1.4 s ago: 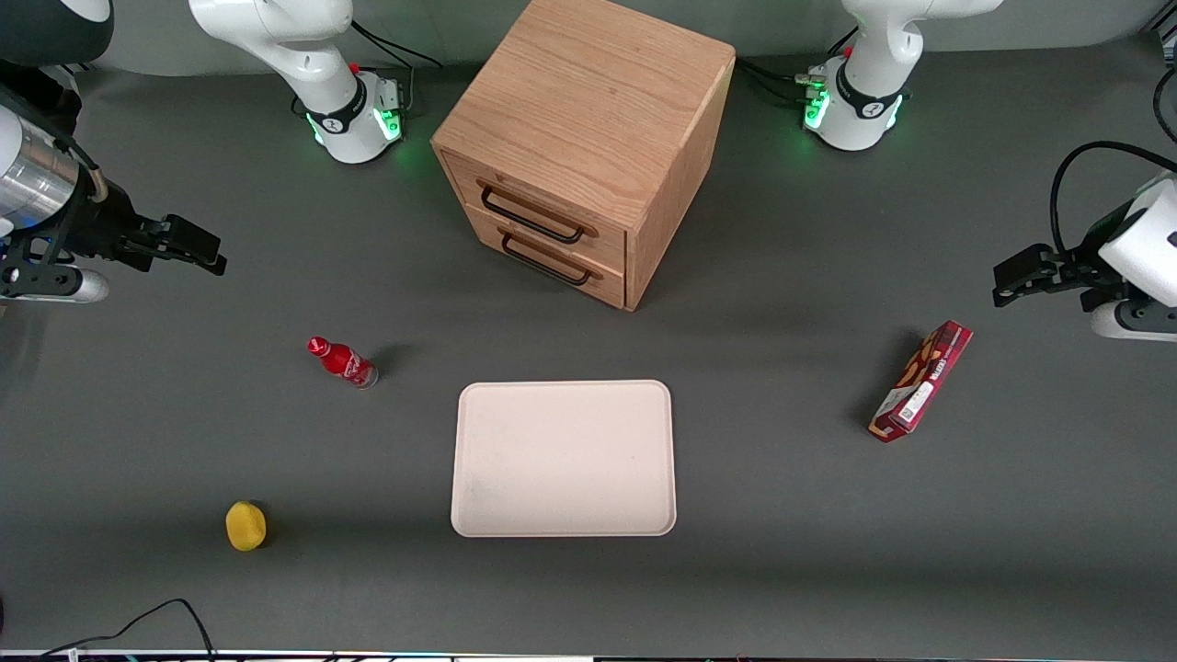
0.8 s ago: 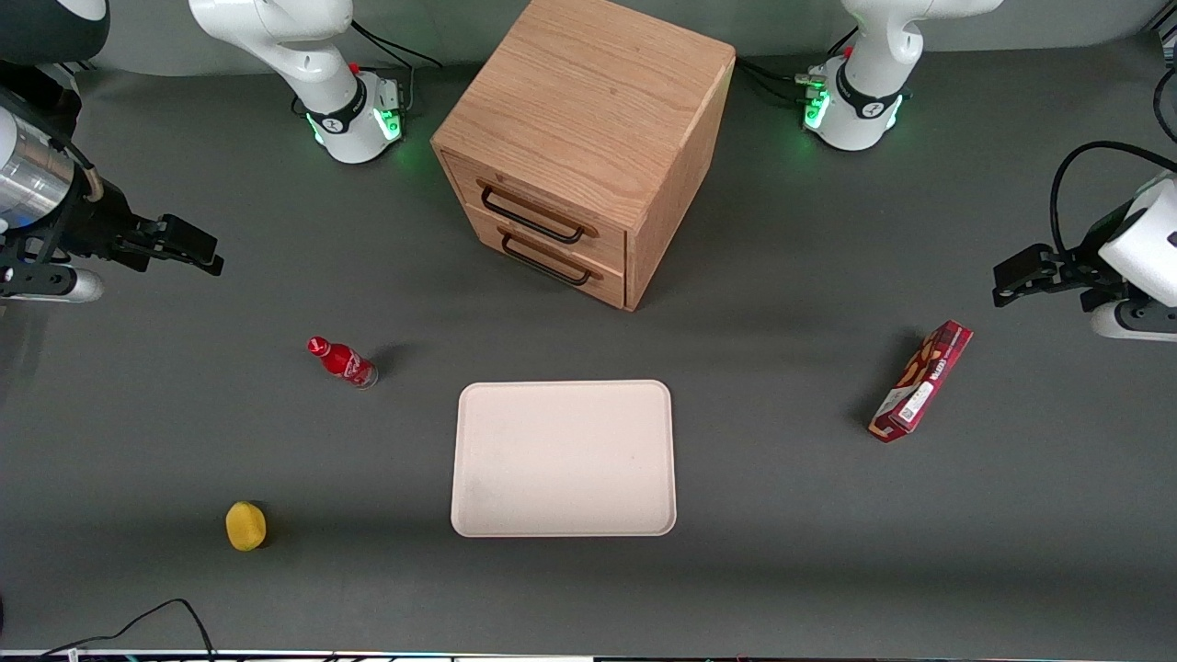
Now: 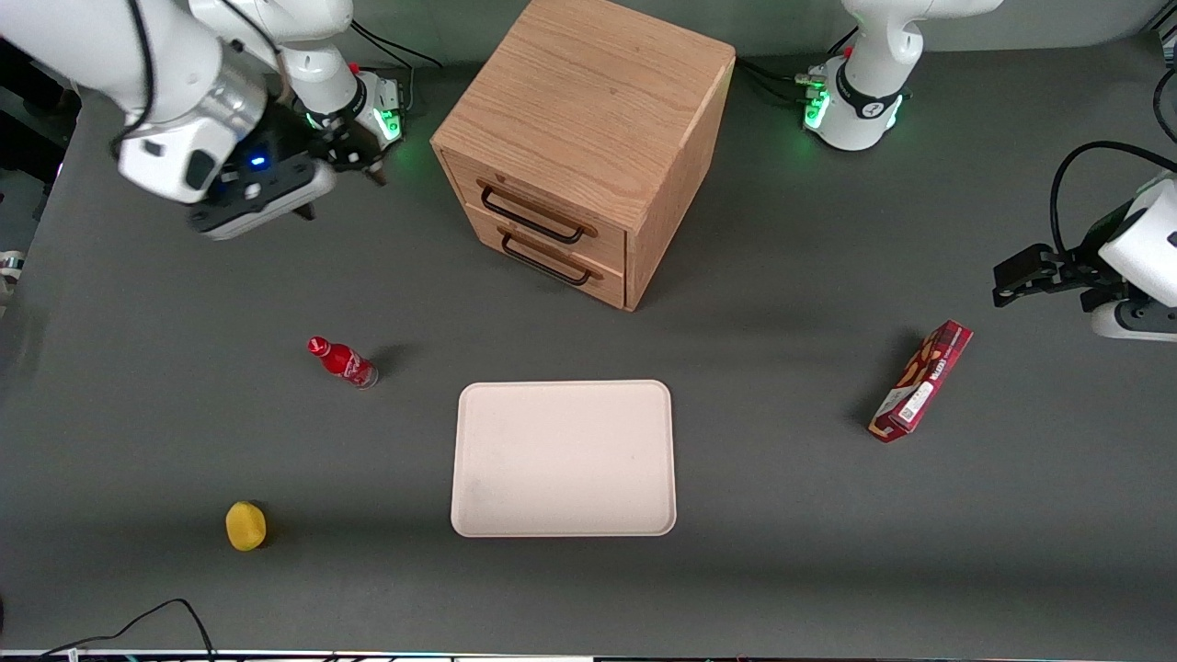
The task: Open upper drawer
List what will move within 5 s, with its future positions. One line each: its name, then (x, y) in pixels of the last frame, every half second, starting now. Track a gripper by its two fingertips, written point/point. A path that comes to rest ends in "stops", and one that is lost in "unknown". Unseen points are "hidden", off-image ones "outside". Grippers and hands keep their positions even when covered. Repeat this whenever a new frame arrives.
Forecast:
upper wooden drawer with black handle: (585, 134) (585, 134) (585, 134) (585, 134) (585, 134) (582, 141) (550, 193) (524, 236) (504, 269) (498, 279) (498, 279)
gripper: (317, 212)/(383, 180) (412, 240)/(451, 185) (482, 262)/(513, 210) (505, 267)/(533, 219) (510, 268)/(538, 221) (508, 274)/(536, 227) (476, 333)/(505, 286) (432, 384)/(460, 335) (411, 405)/(439, 355) (367, 392)/(407, 338) (239, 296)/(313, 278)

